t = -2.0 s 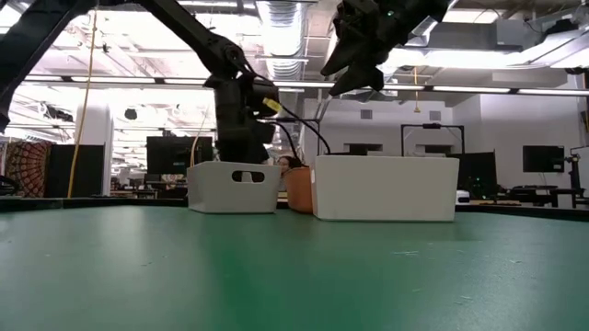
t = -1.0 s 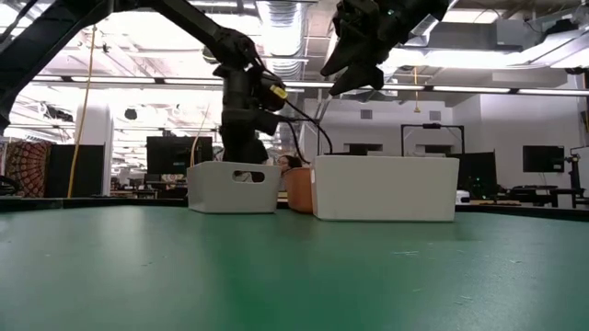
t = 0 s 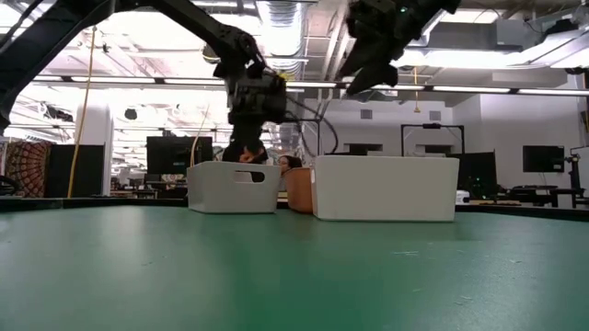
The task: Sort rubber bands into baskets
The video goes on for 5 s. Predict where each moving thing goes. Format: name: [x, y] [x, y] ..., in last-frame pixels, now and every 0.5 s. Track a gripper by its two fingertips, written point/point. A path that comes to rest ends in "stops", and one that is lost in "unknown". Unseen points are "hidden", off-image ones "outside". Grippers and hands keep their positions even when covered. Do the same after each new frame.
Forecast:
orange rubber band: [247, 157] [318, 141] hidden hidden hidden hidden hidden hidden hidden hidden hidden
robot's left gripper: [251, 154]/[252, 153] [335, 133]/[335, 133] [343, 138]/[348, 124] [280, 146]/[284, 141] [232, 156]/[237, 155] [229, 179]/[232, 180] [263, 179]/[264, 182] [271, 162]/[274, 166] [252, 169]/[252, 165] [265, 182]/[266, 182] [253, 198]/[251, 200]
robot's right gripper: [342, 79]/[348, 96] [358, 53]/[364, 72] [359, 53]/[364, 71] [359, 53]/[364, 71] [357, 54]/[363, 72] [354, 53]/[361, 70] stops

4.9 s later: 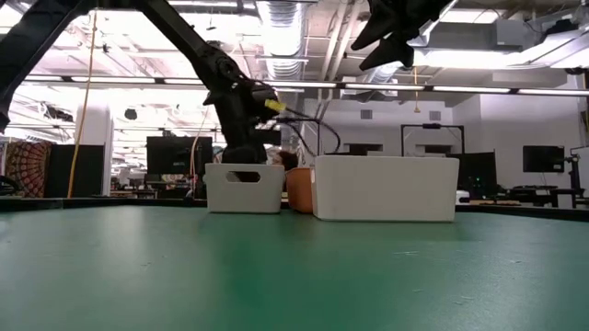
orange rubber band: hidden hidden hidden hidden hidden [259, 165] [276, 132] [329, 122] hidden hidden hidden
robot's left gripper: [258, 193]/[257, 194] [238, 192]/[233, 194] [258, 183]/[258, 185] [256, 210]/[254, 211] [254, 210]/[254, 210] [262, 168]/[262, 168] [272, 125]/[272, 125] [326, 102]/[326, 102] [342, 145]/[344, 138] [273, 152]/[276, 148] [268, 187]/[269, 186]
robot's right gripper: [354, 51]/[361, 70] [354, 51]/[361, 70] [354, 51]/[361, 69] [354, 49]/[361, 69] [354, 51]/[362, 70] [354, 51]/[361, 70] [355, 52]/[361, 70] [372, 32]/[378, 51] [373, 24]/[379, 45] [377, 32]/[384, 51] [375, 32]/[383, 50]

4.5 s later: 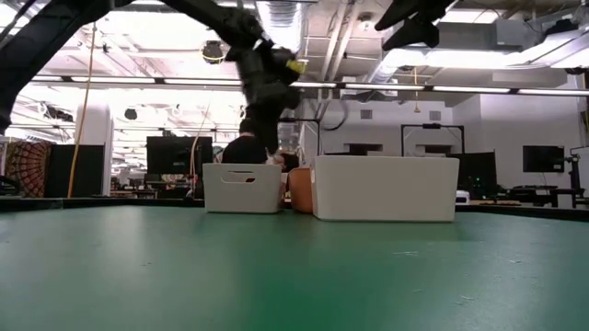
robot's left gripper: [273, 152]/[276, 148] [268, 187]/[269, 186] [271, 196]/[269, 198] [280, 198]/[279, 200] [279, 197]/[279, 197] [281, 160]/[281, 160] [261, 193]/[262, 192] [266, 197]/[267, 199] [263, 192]/[263, 194] [258, 210]/[257, 211] [256, 210]/[256, 210]

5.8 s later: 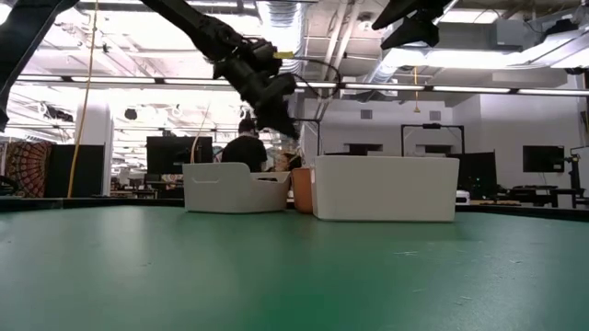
small white basket with handle slots: [236, 188] [236, 188] [236, 188] [236, 188] [236, 188] [246, 188] [260, 188] [265, 188] stops
robot's left gripper: [296, 138]/[296, 138] [322, 123]/[322, 123] [308, 144]/[313, 139] [227, 148]/[231, 146] [176, 157]/[179, 156] [189, 176]/[193, 175] [222, 166]/[226, 163] [246, 141]/[250, 138] [271, 172]/[275, 171] [271, 191]/[276, 192] [265, 196]/[272, 198]
robot's right gripper: [374, 31]/[382, 49] [374, 27]/[381, 46] [373, 25]/[380, 45] [373, 26]/[380, 45] [371, 22]/[378, 42] stops

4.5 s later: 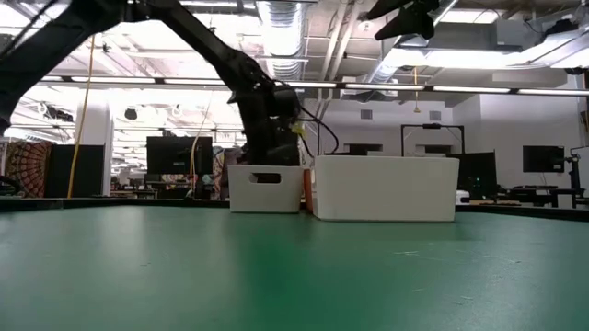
robot's left gripper: [271, 191]/[276, 192] [265, 196]/[272, 198] [262, 210]/[269, 212] [283, 187]/[283, 187] [287, 170]/[287, 170] [273, 205]/[281, 206] [274, 208]/[275, 208] [279, 170]/[279, 170] [307, 108]/[307, 108] [352, 121]/[352, 121] [349, 162]/[355, 151]
robot's right gripper: [368, 20]/[376, 39] [368, 21]/[376, 40] [368, 18]/[376, 38] [368, 18]/[376, 38] [368, 19]/[375, 38] [368, 16]/[375, 36] [367, 16]/[375, 36] [367, 16]/[375, 36] [368, 16]/[375, 36] [373, 13]/[379, 32] [374, 5]/[378, 27]

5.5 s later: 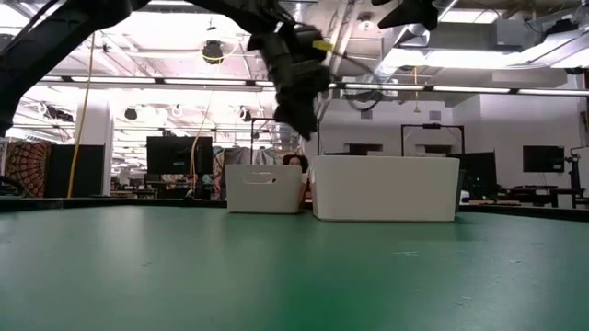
robot's left gripper: [309, 139]/[315, 132] [261, 176]/[265, 173] [266, 193]/[269, 195] [255, 210]/[257, 211] [266, 202]/[266, 202] [275, 160]/[275, 160] [279, 161]/[279, 161] [263, 178]/[271, 178] [271, 191]/[281, 186] [266, 194]/[274, 194] [263, 213]/[270, 214]

